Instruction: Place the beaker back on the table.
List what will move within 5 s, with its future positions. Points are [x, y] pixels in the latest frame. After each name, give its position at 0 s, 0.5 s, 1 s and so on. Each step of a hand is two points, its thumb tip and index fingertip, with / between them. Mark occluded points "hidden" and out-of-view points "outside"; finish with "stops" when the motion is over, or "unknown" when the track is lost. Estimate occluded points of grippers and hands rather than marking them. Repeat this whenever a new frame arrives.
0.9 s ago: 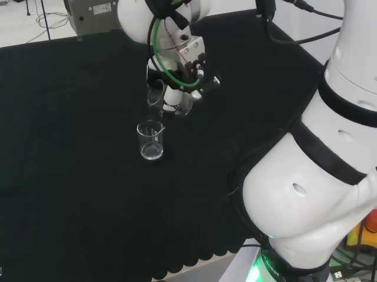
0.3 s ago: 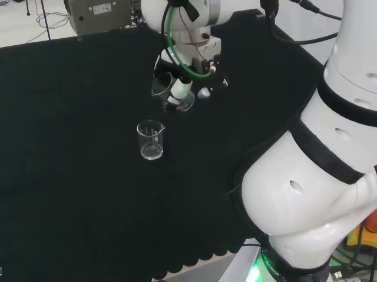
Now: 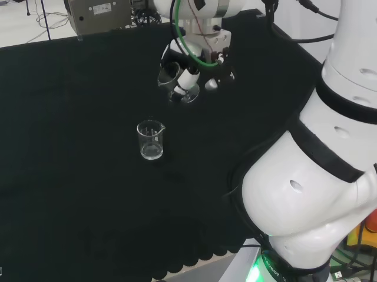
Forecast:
clear glass beaker: [178, 83] [179, 86] [176, 91] [174, 96] [173, 99] [174, 101] [175, 102] [176, 104] [175, 105] [172, 105] [170, 105]
white and black robot hand: [174, 98]/[164, 71] [174, 99]/[166, 74] [171, 102]/[164, 78] [169, 105]/[163, 82] [169, 108]/[163, 85] [169, 109]/[164, 87] [170, 110]/[165, 88] [170, 111]/[166, 90] [170, 112]/[166, 91] [168, 108]/[166, 86] [167, 104]/[165, 80]

